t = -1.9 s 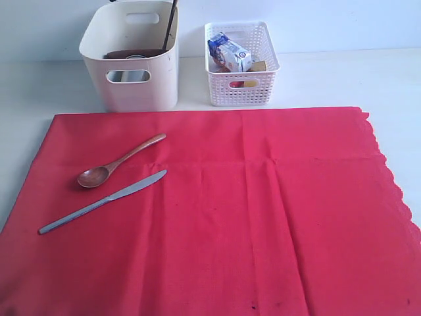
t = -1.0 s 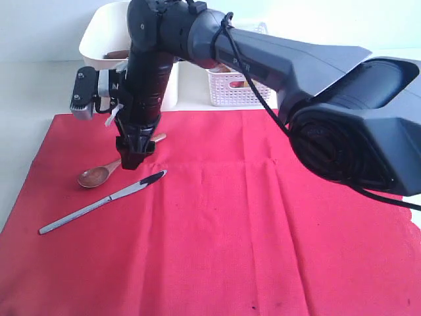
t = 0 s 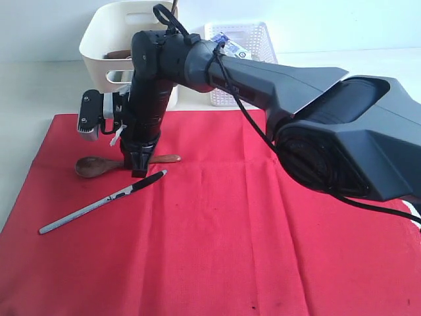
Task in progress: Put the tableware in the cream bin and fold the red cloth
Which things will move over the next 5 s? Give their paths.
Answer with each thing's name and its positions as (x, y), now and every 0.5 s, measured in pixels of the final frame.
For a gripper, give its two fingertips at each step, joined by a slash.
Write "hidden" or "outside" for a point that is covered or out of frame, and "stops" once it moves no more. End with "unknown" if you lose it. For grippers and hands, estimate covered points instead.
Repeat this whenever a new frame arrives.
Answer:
wooden spoon: (122, 164) (104, 71) (101, 21) (123, 45) (126, 54) (125, 54) hidden hidden (125, 54) stops
silver table knife: (105, 201) (105, 201) (105, 201) (105, 201) (105, 201) (105, 201) (105, 201) (105, 201) (105, 201) (109, 205) (116, 210)
robot's right gripper: (131, 166)/(131, 162) (116, 125)/(117, 120) outside (97, 7)/outside outside (106, 43)/(136, 17) (83, 158)/(98, 118) (91, 214)/(101, 175) (87, 230)/(96, 191) (97, 218)/(99, 206) (102, 218)/(103, 211)

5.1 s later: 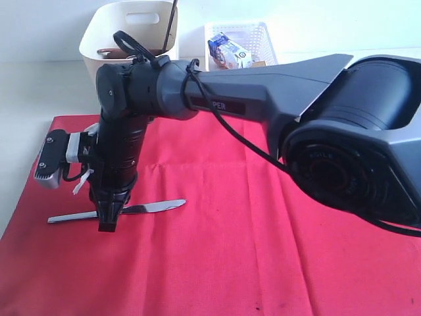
silver table knife: (118, 211) (106, 177) (108, 112) (130, 3) (144, 0) (136, 16) (129, 35) (122, 54) (119, 61) stops
robot's right gripper: (105, 217)/(106, 211) (95, 188)/(96, 181) (91, 111)/(93, 105) outside outside outside outside (159, 26)/(159, 26) (193, 26)/(193, 26) (227, 33)/(227, 33) (252, 115)/(252, 115)

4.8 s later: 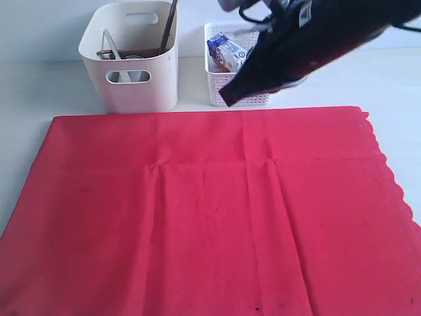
red cloth: (212, 216) (212, 216) (212, 216) (212, 216) (187, 216) (168, 211) (164, 202) (196, 197) (236, 208) (247, 217) (249, 220)
robot's left gripper: outside (37, 107)/(38, 107) (77, 156)/(114, 159) (107, 158)/(113, 160) (79, 149)/(81, 150) (44, 117)/(47, 117) (101, 52)/(103, 53) (251, 76)/(253, 78) (355, 144)/(357, 146) (358, 133)/(403, 178) (287, 128)/(296, 140)
robot's right gripper: (243, 81)/(243, 81) (259, 138)/(259, 138) (259, 138)/(259, 138) (258, 138)/(259, 138) (277, 130)/(277, 130) (293, 170)/(293, 170) (291, 164)/(291, 164) (370, 10)/(371, 10) outside outside outside

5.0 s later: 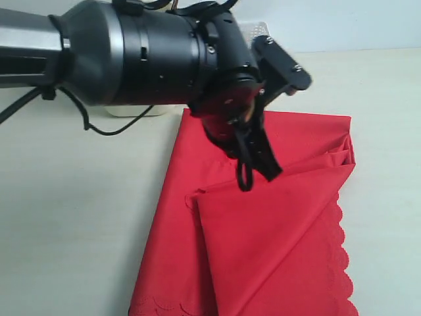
red cloth: (249, 220) (249, 220) (249, 220) (250, 220) (270, 220) (293, 221) (297, 221) (297, 221) (223, 216) (208, 217) (213, 219)
robot's left gripper: (287, 128)/(296, 140) (243, 179)/(244, 180) (335, 255)/(336, 257) (281, 186)/(282, 188) (231, 186)/(231, 187) (309, 214)/(310, 216) (295, 206)/(296, 207) (275, 184)/(276, 185) (213, 167)/(213, 168) (228, 177)/(228, 178) (300, 223)/(301, 225)
robot's right gripper: outside outside outside outside outside outside outside (412, 51)/(413, 51) stops

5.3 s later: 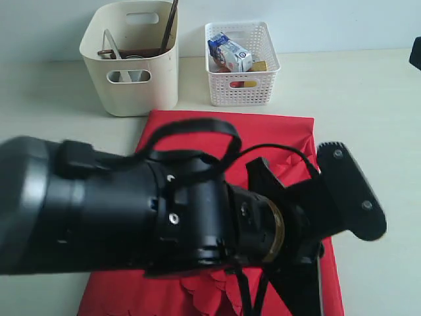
red cloth: (217, 220) (227, 221) (235, 222) (237, 222) (250, 220) (253, 220) (252, 220) (251, 220) (250, 220) (248, 219) (247, 219)
robot's left gripper: (363, 248)/(363, 250) (247, 209)/(248, 211) (358, 256)/(358, 258) (233, 208)/(234, 209) (344, 255)/(345, 257) (272, 227)/(272, 228) outside (270, 233)/(271, 235) (239, 215)/(240, 217) (233, 144)/(234, 146) (142, 115)/(143, 116)
robot's right gripper: (413, 49)/(413, 48) (413, 49)/(413, 48) (413, 49)/(413, 48) (413, 49)/(413, 48) (413, 49)/(413, 48) (413, 49)/(413, 48) (413, 49)/(413, 48) (413, 49)/(413, 48) (368, 93)/(368, 92) (289, 166)/(289, 165) (227, 201)/(228, 200)

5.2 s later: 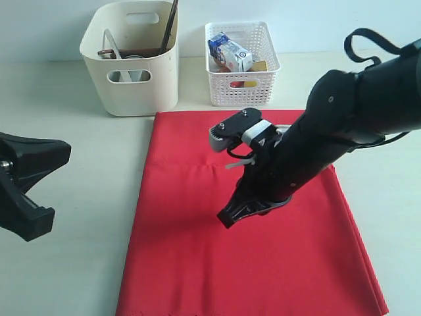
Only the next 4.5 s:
red cloth: (246, 219) (262, 219) (277, 220) (297, 219) (335, 214) (373, 208) (385, 200) (390, 191) (388, 178) (375, 150)
robot's right gripper: (238, 212)/(238, 212) (299, 223)/(299, 223) (325, 174)/(325, 174) (267, 201)/(267, 201) (393, 180)/(393, 180) (403, 148)/(404, 148) (380, 184)/(380, 184) (395, 163)/(395, 163) (407, 177)/(407, 177) (385, 150)/(386, 150)

